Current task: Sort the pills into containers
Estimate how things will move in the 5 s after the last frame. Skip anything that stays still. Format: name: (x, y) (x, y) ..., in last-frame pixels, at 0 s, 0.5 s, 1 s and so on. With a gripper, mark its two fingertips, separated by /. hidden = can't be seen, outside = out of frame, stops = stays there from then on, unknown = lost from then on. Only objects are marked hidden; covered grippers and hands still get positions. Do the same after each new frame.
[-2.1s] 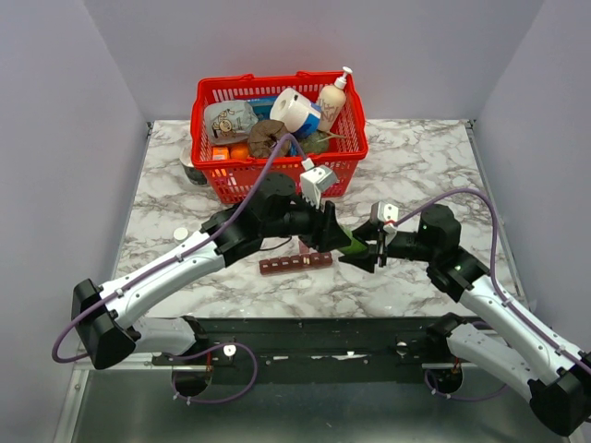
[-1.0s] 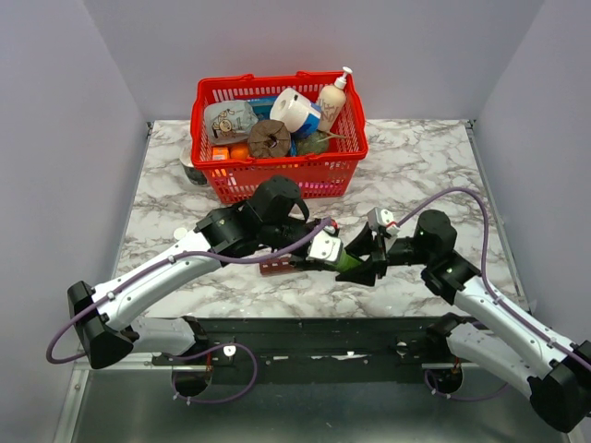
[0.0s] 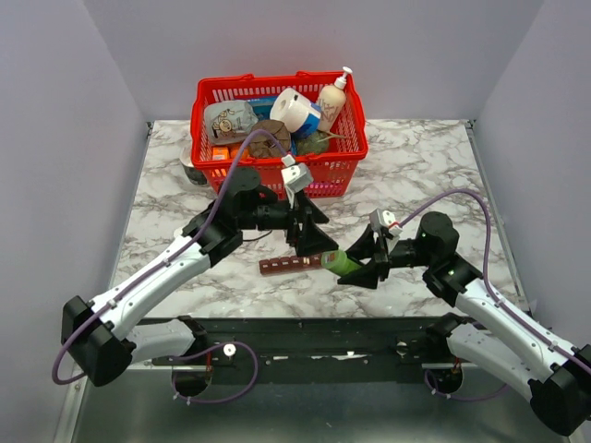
green pill bottle: (342, 264) (342, 262) (343, 259) (343, 253) (343, 244) (355, 224) (368, 213) (377, 213) stops
robot's left gripper: (330, 221)/(339, 245) (333, 239)/(344, 257) (331, 245)/(343, 260) (335, 249)/(343, 260) (327, 230)/(337, 239) (337, 205)/(349, 212) (368, 193)/(381, 203) (369, 207)/(381, 218) (369, 207)/(382, 219) (372, 197)/(390, 212) (326, 199)/(344, 222)
robot's right gripper: (338, 279)/(336, 260) (337, 275)/(336, 256) (337, 274)/(337, 256) (337, 273)/(338, 255) (346, 272)/(352, 239) (378, 262)/(394, 235) (431, 203)/(460, 190) (421, 218)/(446, 207) (419, 221)/(443, 209) (417, 225)/(441, 211) (405, 253)/(419, 227)

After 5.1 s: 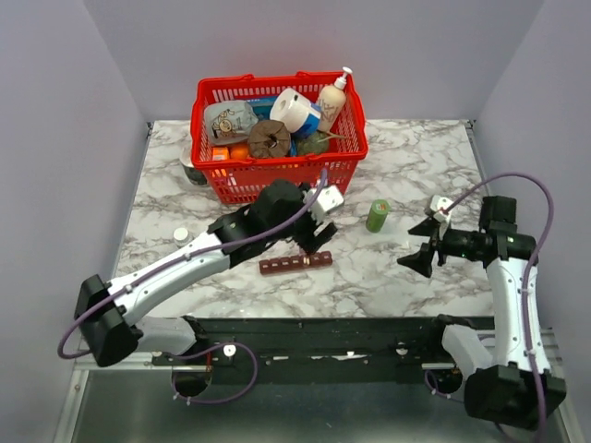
dark red weekly pill organizer: (295, 263) (295, 263) (295, 263) (296, 263) (299, 266) (302, 269) (305, 272) (307, 270) stops
robot's left gripper: (316, 212)/(331, 238) (278, 254)/(280, 285) (276, 249)/(279, 277) (281, 257)/(282, 271) (285, 261)/(286, 273) (290, 267)/(289, 279) (291, 267)/(290, 279) (291, 265)/(291, 278) stops
robot's right gripper: (398, 259)/(408, 232) (348, 267)/(347, 245) (333, 251)/(335, 231) (327, 232)/(330, 225) (318, 238)/(319, 236) (315, 244)/(316, 242) (314, 254)/(314, 253) (314, 265)/(314, 265) stops

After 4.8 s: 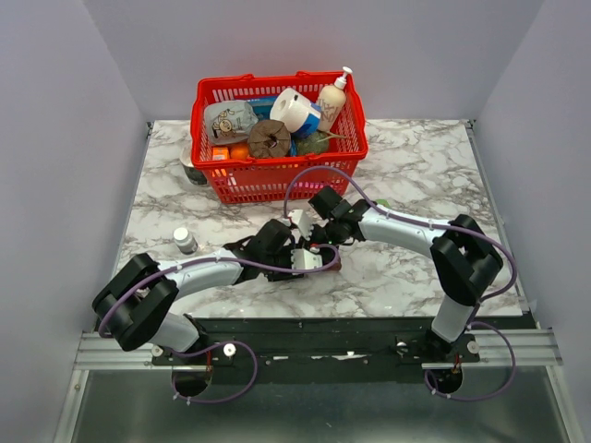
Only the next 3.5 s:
robot's left gripper: (289, 261)/(290, 274) (289, 261)/(290, 274) (287, 262)/(288, 274) (286, 248)/(291, 271) (280, 244)/(288, 271) (274, 211)/(294, 237) (227, 164)/(263, 174) (215, 173)/(252, 181)
robot's right gripper: (313, 266)/(313, 266) (314, 267)/(314, 267) (311, 266)/(311, 266) (319, 251)/(319, 250) (329, 262)/(329, 249) (348, 228)/(356, 198) (391, 156)/(424, 143) (408, 144)/(446, 135)

